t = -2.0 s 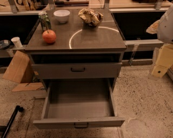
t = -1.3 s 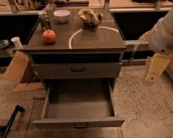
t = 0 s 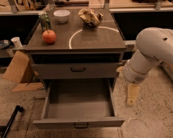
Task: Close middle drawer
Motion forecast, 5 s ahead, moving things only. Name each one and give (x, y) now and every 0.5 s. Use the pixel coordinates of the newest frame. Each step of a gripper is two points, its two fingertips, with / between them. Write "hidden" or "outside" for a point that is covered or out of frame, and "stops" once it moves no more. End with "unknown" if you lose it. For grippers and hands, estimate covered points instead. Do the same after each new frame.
robot gripper: (117, 71)/(129, 105) (112, 82)/(124, 116) (106, 94)/(118, 127) (105, 107)/(112, 128) (106, 115)/(109, 125) (106, 119)/(108, 124) (106, 125)/(108, 129) (103, 129)/(105, 133) (101, 129)/(102, 134) (100, 128)/(104, 135) (99, 124)/(108, 137)

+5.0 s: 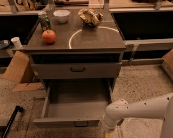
gray drawer with black handle: (79, 102) (79, 99) (79, 98) (79, 98) (79, 96) (79, 93) (79, 92) (79, 90) (79, 86) (79, 83) (79, 81)
robot gripper: (99, 124)/(108, 137) (99, 118)/(109, 137) (99, 118)/(109, 137) (102, 119)/(105, 129) (102, 117)/(103, 121) (101, 114)/(102, 117) (99, 112)/(101, 115) (100, 109)/(102, 116) (99, 102)/(106, 120) (99, 97)/(107, 120) (99, 95)/(107, 117)

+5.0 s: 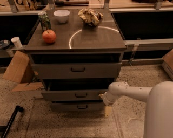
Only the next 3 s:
gray drawer with black handle: (79, 81) (79, 80) (79, 80) (79, 80) (79, 80) (79, 79) (79, 78)
robot gripper: (99, 95)/(107, 117) (99, 94)/(105, 113) (100, 97)/(102, 108) (100, 99)/(102, 105) (100, 96)/(103, 108) (100, 93)/(105, 111) (99, 91)/(105, 110)

